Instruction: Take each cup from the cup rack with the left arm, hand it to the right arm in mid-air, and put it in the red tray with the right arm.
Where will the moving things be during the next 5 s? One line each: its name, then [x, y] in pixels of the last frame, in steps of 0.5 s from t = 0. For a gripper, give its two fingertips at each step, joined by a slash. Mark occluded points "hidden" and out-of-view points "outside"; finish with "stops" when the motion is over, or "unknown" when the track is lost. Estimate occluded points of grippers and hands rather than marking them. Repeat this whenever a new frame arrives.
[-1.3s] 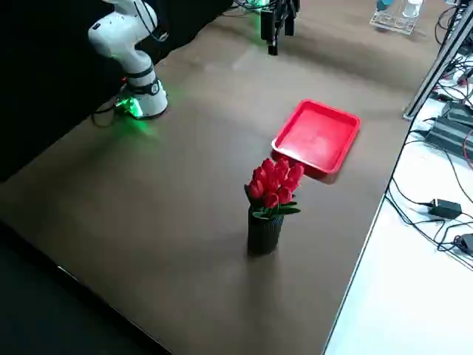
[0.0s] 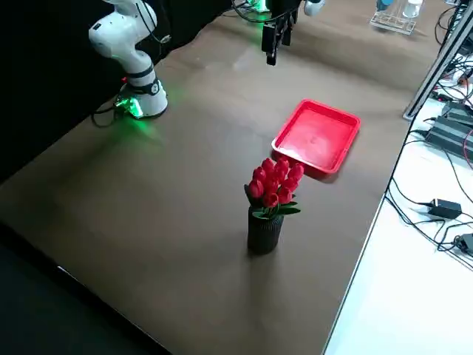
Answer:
robot's right gripper: [272, 63]/[285, 46] [273, 62]/[286, 45] [275, 60]/[287, 43] [277, 58]/[289, 40] stops

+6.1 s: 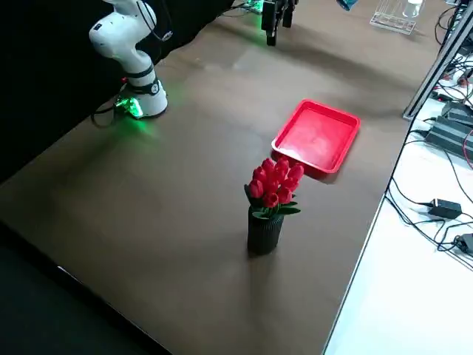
robot's right gripper: [272, 44]/[286, 28] [274, 43]/[288, 27] [283, 37]/[295, 17] [291, 34]/[303, 10] [301, 32]/[312, 4] [312, 26]/outside [328, 11]/outside outside outside outside outside

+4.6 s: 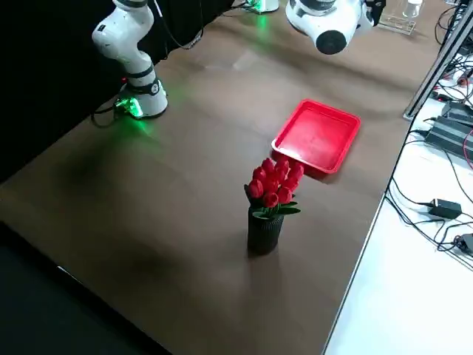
blue cup: hidden hidden hidden hidden hidden hidden [330, 58] [329, 76] [328, 94] [328, 111] [326, 126]
robot's left gripper: outside outside outside outside outside outside/[386, 8] outside/[383, 1] outside outside outside outside
robot's right gripper: outside outside outside outside outside [339, 22]/[339, 19] [329, 49]/[329, 46] [323, 69]/[323, 67] [325, 85]/[324, 83] [320, 107]/[318, 106] [321, 122]/[319, 121]

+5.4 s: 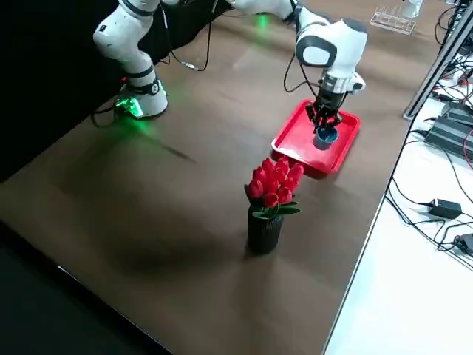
blue cup: [325, 138] [318, 145] [313, 149] stops
robot's left gripper: outside [404, 0]/outside [403, 2]/outside [406, 3]/outside [405, 4]/outside [408, 5]/[423, 0] [410, 3]/outside outside outside outside outside
robot's right gripper: [317, 136]/[315, 135] [309, 144]/[307, 143] [308, 144]/[305, 142] [316, 147]/[298, 137] [320, 135]/[300, 121] [331, 107]/[312, 90] [333, 90]/[322, 70] [314, 69]/[318, 51] [298, 67]/[312, 51] [283, 62]/[297, 44] [293, 53]/[305, 36]

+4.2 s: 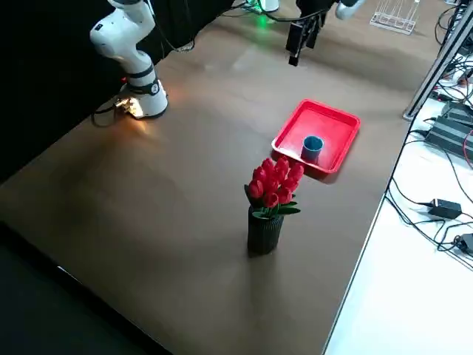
robot's right gripper: [294, 64]/[309, 48] [282, 58]/[296, 40] [300, 47]/[312, 29] [319, 41]/[332, 16] [340, 15]/outside outside outside outside outside outside outside

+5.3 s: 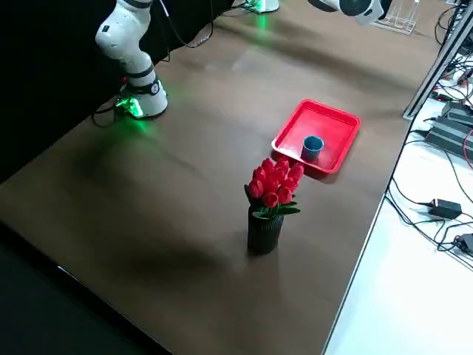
white cup: hidden hidden [337, 77] [336, 91] [334, 106] [331, 117] [326, 122] [325, 123] stops
robot's right gripper: outside [348, 28]/[348, 26] [336, 69]/[335, 67] [333, 92]/[332, 90] [334, 104]/[332, 103] [330, 109]/[328, 108] [324, 115]/[322, 114] [322, 117]/[320, 116] [329, 119]/[317, 109] [333, 114]/[320, 98] [339, 106]/[329, 88]

